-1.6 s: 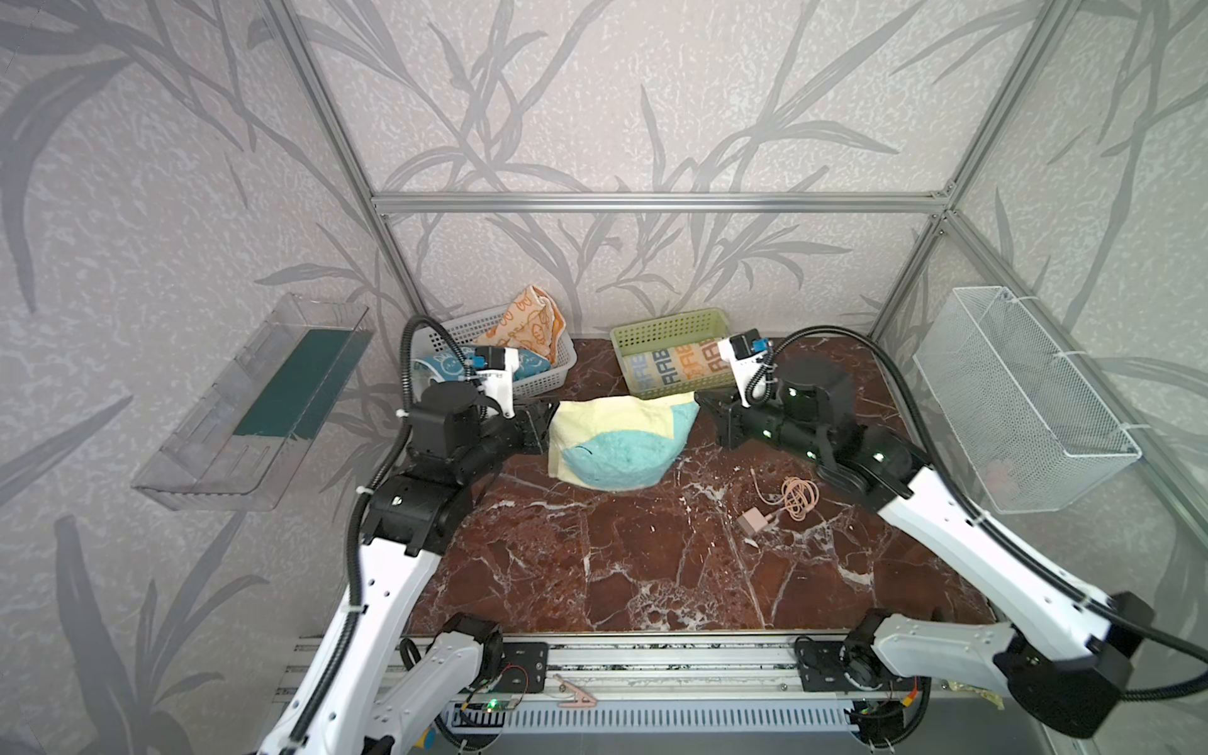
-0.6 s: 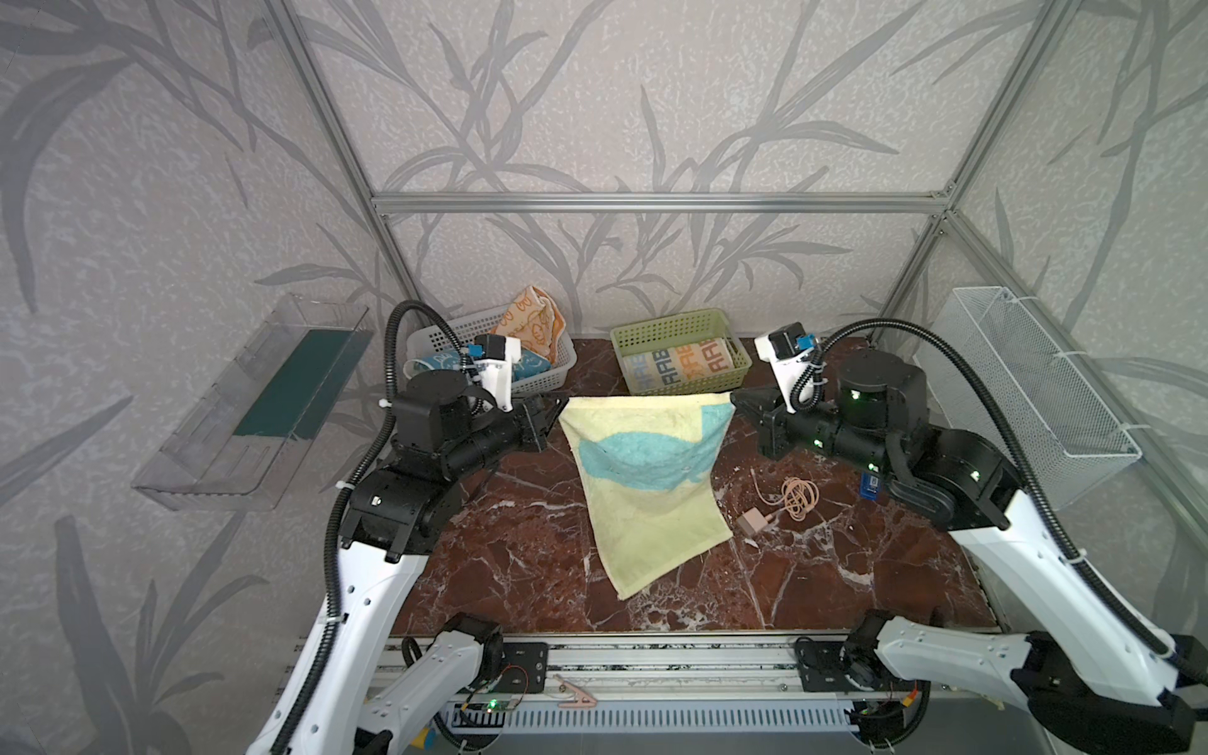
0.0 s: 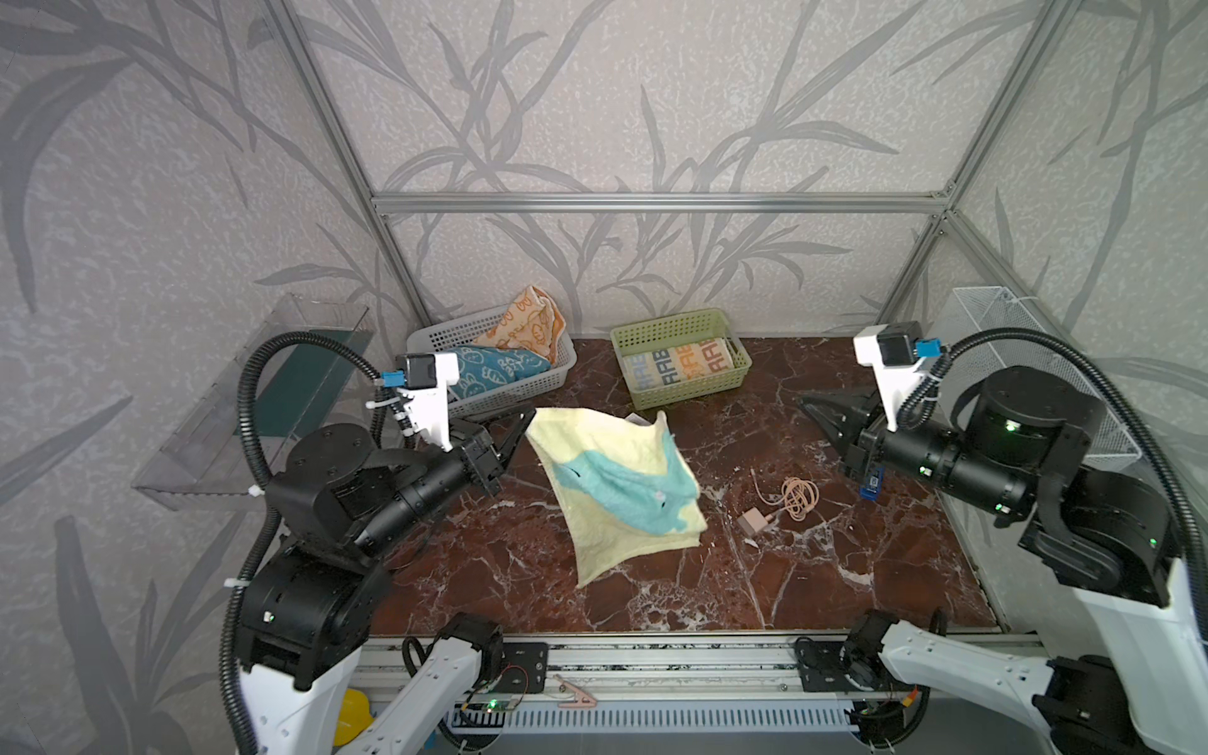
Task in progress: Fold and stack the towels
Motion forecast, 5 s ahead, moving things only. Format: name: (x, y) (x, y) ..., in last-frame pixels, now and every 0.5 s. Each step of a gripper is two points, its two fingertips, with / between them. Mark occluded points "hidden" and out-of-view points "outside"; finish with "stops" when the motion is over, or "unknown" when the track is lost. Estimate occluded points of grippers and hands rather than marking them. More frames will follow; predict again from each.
yellow and teal whale towel: (619, 491) (599, 497) (578, 503) (591, 504) (627, 500) (625, 498) (634, 491) (656, 456) (665, 476) (661, 540) (661, 538)
robot's left gripper: (530, 430)/(530, 430) (567, 412)/(567, 412) (597, 407)/(597, 407) (651, 411)/(651, 411) (628, 445)/(628, 445) (629, 441)/(629, 441) (627, 439)/(627, 439) (600, 394)/(600, 394) (582, 420)/(582, 420) (581, 482)/(581, 482) (586, 476)/(586, 476)
robot's right gripper: (793, 398)/(794, 397) (685, 407)/(686, 406) (633, 448)/(643, 447) (717, 405)/(733, 405) (683, 462)/(700, 465) (684, 485)/(707, 494) (686, 484)/(687, 485) (704, 412)/(706, 412) (706, 438)/(707, 437) (670, 493)/(679, 492) (650, 511)/(660, 510)

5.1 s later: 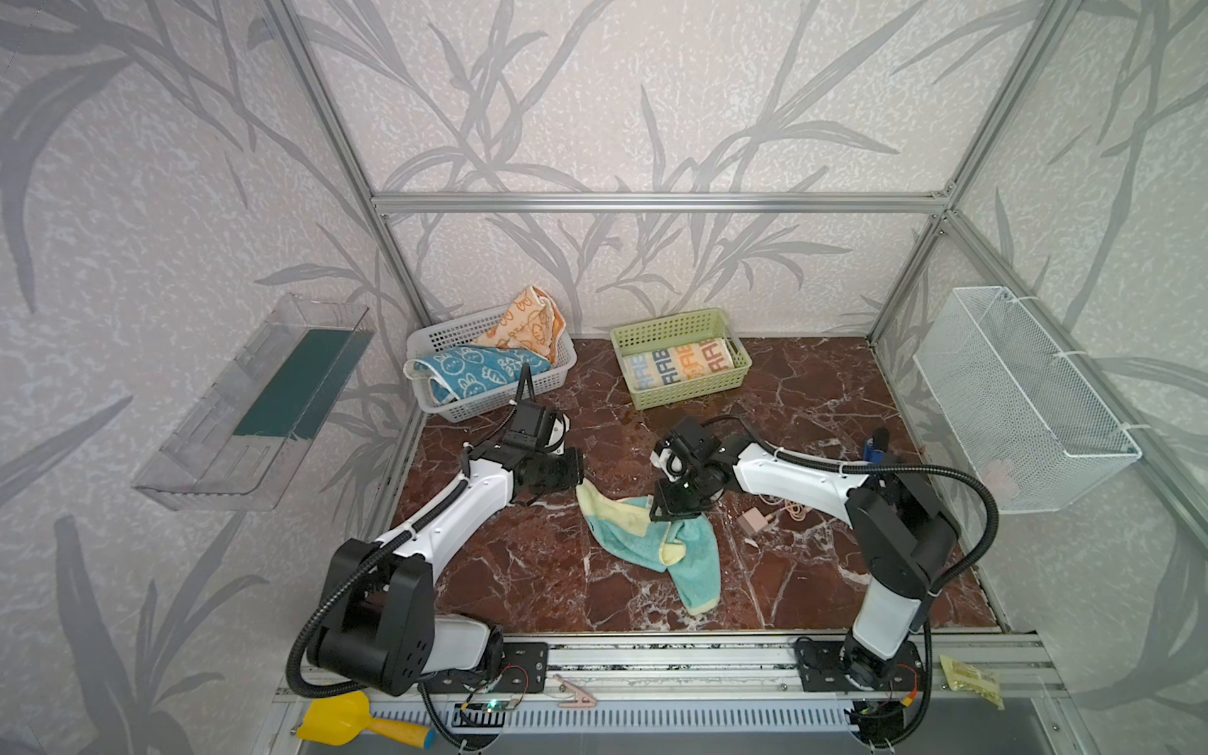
yellow and teal whale towel: (661, 538) (662, 538) (660, 533) (655, 522) (650, 512) (653, 446) (650, 474) (653, 497) (647, 487) (651, 456) (659, 431)
robot's left gripper: (586, 476)/(586, 476) (586, 476)/(586, 476) (586, 480)/(586, 480) (586, 483)/(586, 483) (580, 456)/(580, 456) (542, 403)/(542, 403) (519, 426)/(519, 426) (570, 399)/(570, 399) (589, 387)/(589, 387) (583, 360)/(583, 360) (563, 398)/(563, 398)
robot's right gripper: (651, 517)/(663, 516) (660, 519)/(681, 518) (659, 518)/(675, 518) (637, 471)/(638, 471) (656, 446)/(657, 446) (738, 385)/(739, 385) (784, 391)/(785, 389) (736, 374)/(737, 373) (693, 379)/(694, 378) (699, 358)/(700, 358) (763, 372)/(764, 371)

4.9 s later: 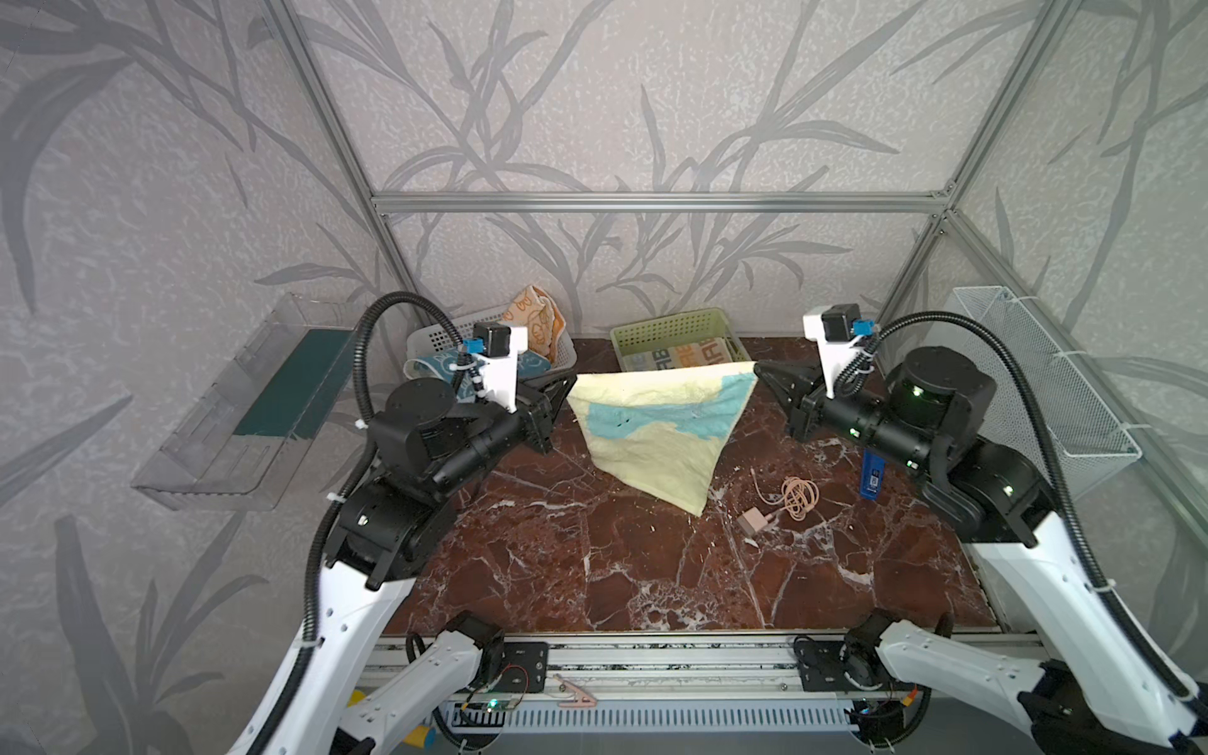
yellow and teal whale towel: (661, 427) (650, 463) (640, 483) (636, 439) (655, 433) (660, 487) (652, 503) (646, 507) (648, 525) stops
robot's left gripper: (569, 392)/(569, 393) (558, 404)/(558, 404) (569, 386)/(569, 386) (569, 366)/(569, 366) (554, 390)/(554, 390) (559, 398)/(559, 398) (576, 405)/(576, 405) (580, 405)/(580, 405) (576, 466)/(576, 466) (583, 503)/(583, 503) (584, 523)/(584, 523)
robot's right gripper: (756, 366)/(757, 365) (759, 375)/(760, 374) (697, 367)/(698, 366) (704, 351)/(705, 350) (770, 364)/(771, 363) (765, 371)/(766, 370) (701, 392)/(702, 392) (697, 387)/(698, 386) (702, 443)/(703, 443) (717, 478)/(718, 478) (716, 512)/(717, 512)

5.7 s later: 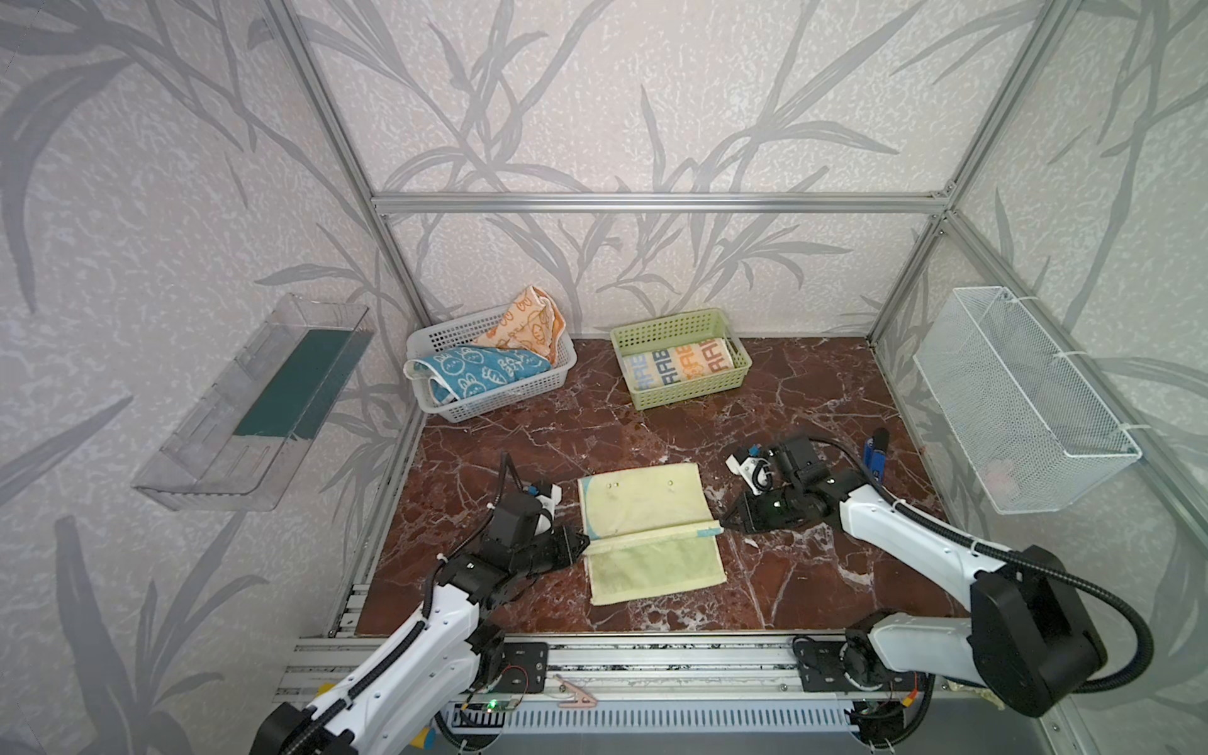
robot's left gripper: (588, 543)/(588, 543) (590, 542)/(590, 542) (596, 563)/(596, 563) (570, 571)/(581, 568) (577, 525)/(595, 517) (582, 485)/(598, 474) (597, 478)/(602, 474) (599, 467)/(599, 467) (586, 468)/(599, 461) (577, 509)/(593, 498) (593, 485)/(600, 480)
robot's right gripper: (723, 523)/(724, 523) (727, 526)/(728, 526) (737, 545)/(738, 545) (734, 553)/(753, 552) (708, 509)/(729, 509) (683, 475)/(705, 476) (685, 470)/(693, 471) (690, 470)/(691, 470) (687, 463)/(697, 464) (685, 471)/(706, 472) (685, 475)/(691, 475)

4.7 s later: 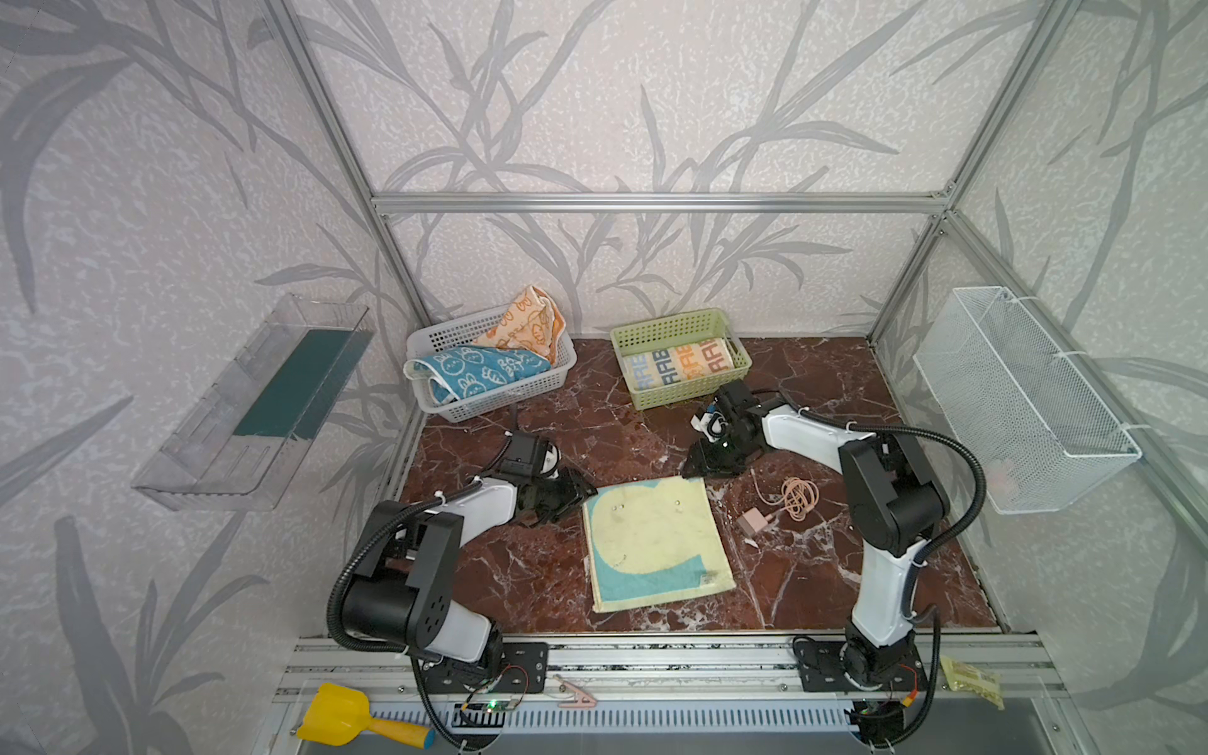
yellow and teal whale towel: (655, 544) (652, 526) (645, 493) (642, 484) (641, 481) (640, 478) (642, 492) stops
robot's left gripper: (582, 503)/(598, 492) (597, 477)/(597, 477) (595, 435)/(595, 435) (589, 437)/(589, 437) (588, 430)/(588, 430) (587, 431)/(587, 431) (585, 471)/(585, 471) (584, 478)/(584, 478) (562, 489)/(572, 486) (597, 498)/(608, 498) (597, 515)/(608, 514)
robot's right gripper: (683, 476)/(702, 477) (688, 466)/(689, 466) (689, 439)/(690, 439) (696, 431)/(697, 431) (693, 427)/(694, 427) (684, 431)/(685, 431) (689, 466)/(690, 466) (695, 474)/(696, 474) (701, 488)/(723, 484) (685, 489)/(712, 491) (671, 491)/(682, 493)

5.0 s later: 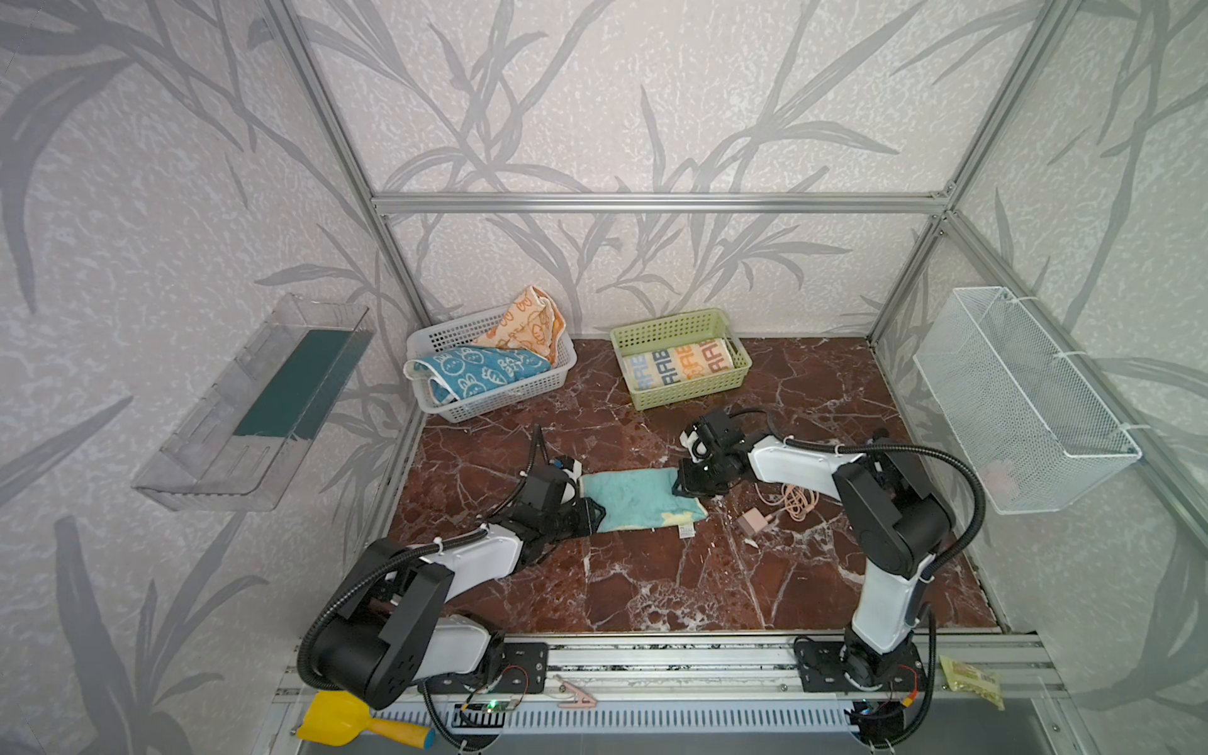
yellow and teal whale towel: (642, 500) (633, 446) (634, 382) (656, 351) (668, 364) (676, 370) (683, 373) stops
robot's left gripper: (597, 515)/(608, 514) (570, 477)/(584, 476) (562, 480)/(575, 477) (571, 488)/(583, 485) (579, 486)/(590, 484) (582, 485)/(592, 482) (582, 483)/(593, 481) (583, 480)/(594, 478) (564, 395)/(581, 392) (476, 353)/(502, 344) (442, 365)/(473, 356)
robot's right gripper: (672, 492)/(679, 493) (662, 421)/(664, 420) (632, 349)/(633, 348) (684, 324)/(686, 324) (691, 358)/(693, 358) (702, 385)/(704, 384) (705, 342)/(707, 342) (714, 361)/(739, 356) (717, 346)/(741, 342) (680, 397)/(702, 393) (657, 405)/(679, 401)

